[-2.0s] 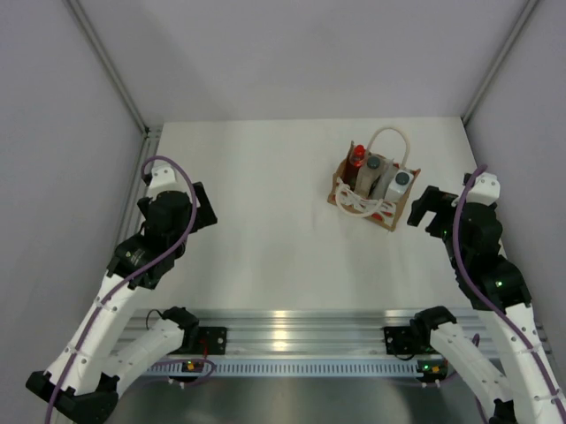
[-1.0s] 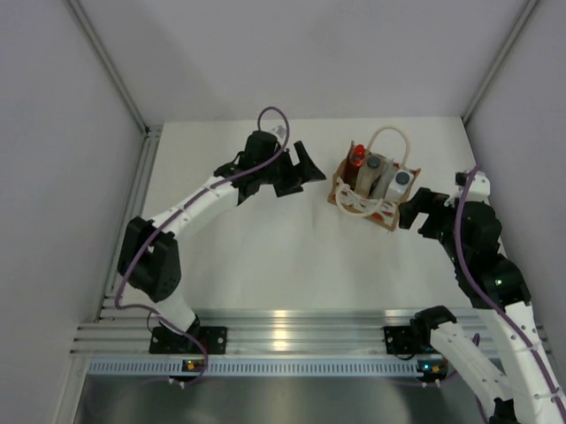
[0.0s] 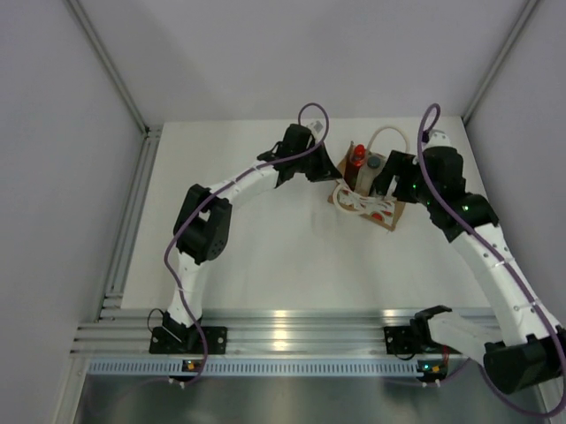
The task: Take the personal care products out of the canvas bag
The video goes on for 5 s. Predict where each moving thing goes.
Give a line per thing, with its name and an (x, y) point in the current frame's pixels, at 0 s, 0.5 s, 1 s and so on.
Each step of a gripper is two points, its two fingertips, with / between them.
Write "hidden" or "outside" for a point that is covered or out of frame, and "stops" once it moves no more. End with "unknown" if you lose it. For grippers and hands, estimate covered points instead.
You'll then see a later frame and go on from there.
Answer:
red bottle: (354, 166) (354, 166) (354, 166) (352, 167) (349, 166) (347, 166) (346, 166) (346, 166) (347, 164) (354, 157) (369, 192)
right gripper: (376, 192)/(397, 198) (367, 165)/(387, 173) (348, 154)/(368, 163) (343, 159)/(362, 166) (338, 162)/(356, 168) (339, 163)/(354, 168) (341, 161)/(353, 164) (342, 158)/(354, 162) (343, 149)/(355, 153) (350, 141)/(363, 145) (367, 176)/(380, 179)

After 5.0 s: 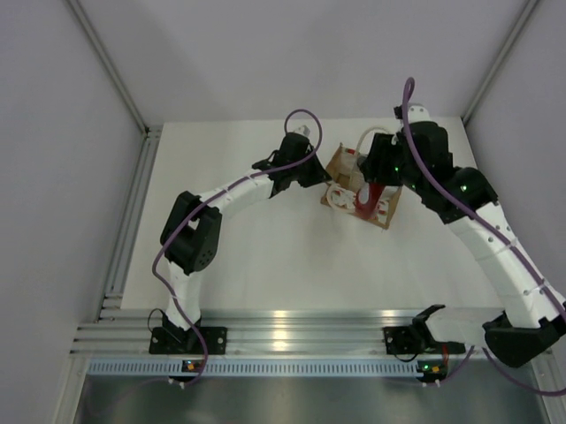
red bottle: (371, 194) (348, 236) (324, 258) (319, 258) stops
right gripper: (368, 178)/(381, 182) (344, 224)/(356, 228) (319, 249)/(331, 253) (320, 241)/(335, 244) (328, 228)/(348, 230) (355, 198)/(376, 203) (348, 167)/(369, 174) (346, 162)/(368, 171) (343, 170)/(365, 177) stops

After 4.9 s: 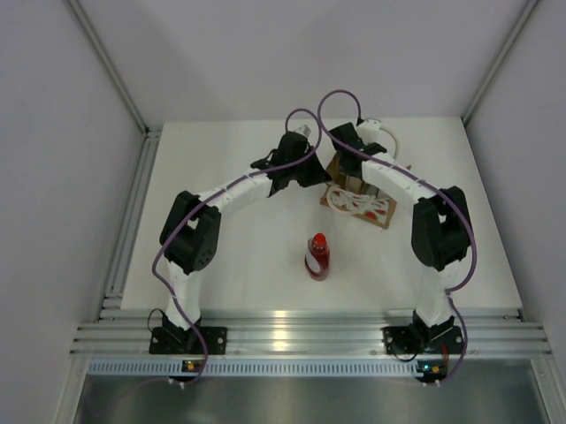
clear bottle with dark cap: (355, 176) (353, 176) (351, 174) (348, 165) (354, 164) (353, 185) (350, 221) (345, 233) (340, 238) stops
right gripper: (346, 170)/(363, 175) (346, 169)/(360, 173) (345, 165)/(359, 170) (341, 154)/(356, 158) (349, 155)/(364, 158) (348, 177)/(363, 179) (344, 211)/(359, 213) (338, 223)/(353, 224) (334, 229)/(348, 230) (330, 228)/(351, 226) (331, 215)/(351, 212)

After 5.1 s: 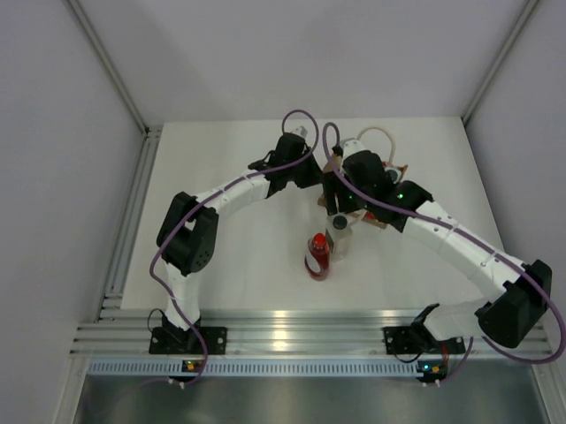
silver-grey tube: hidden (373, 179) (373, 179) (371, 179) (369, 179) (368, 179) (366, 178) (363, 175) (362, 166) (362, 156) (366, 172)
right gripper: (331, 213)/(351, 210) (355, 178)/(375, 183) (357, 170)/(378, 176) (355, 175)/(375, 180) (353, 176)/(373, 181) (355, 177)/(373, 181) (358, 178)/(371, 182) (359, 177)/(367, 179) (361, 171)/(367, 172) (364, 165)/(371, 167) (368, 176)/(373, 179)

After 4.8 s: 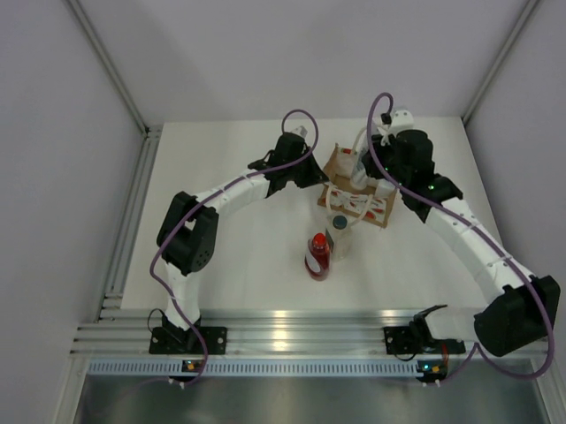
silver-grey tube: (363, 162) (370, 184) (376, 208) (372, 224) (366, 226) (361, 226) stops
right gripper: (365, 166)/(371, 169) (372, 187)/(376, 192) (376, 210)/(379, 215) (371, 227)/(374, 231) (365, 229)/(369, 233) (358, 230)/(365, 233) (353, 226)/(372, 229) (366, 198)/(387, 203) (375, 178)/(396, 185) stops

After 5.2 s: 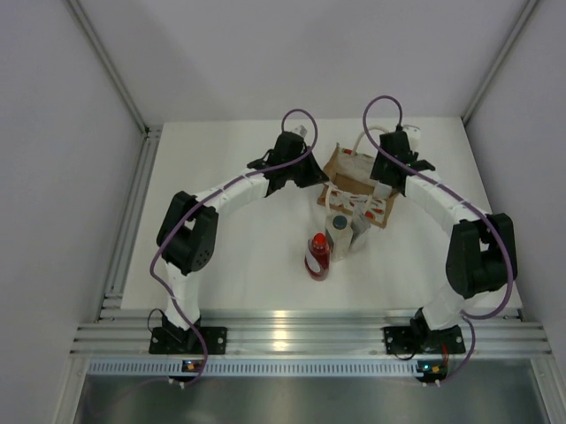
white bottle with dark cap: (385, 184) (385, 184) (383, 183) (382, 182) (380, 182) (378, 181) (378, 181) (378, 181) (379, 181) (381, 177) (383, 171)
right gripper: (373, 178)/(394, 185) (375, 178)/(393, 184) (375, 178)/(391, 183) (376, 176)/(391, 181) (372, 176)/(388, 179) (368, 174)/(386, 179) (370, 176)/(386, 180) (371, 177)/(387, 180) (373, 175)/(389, 178) (376, 167)/(391, 170) (378, 160)/(394, 163)

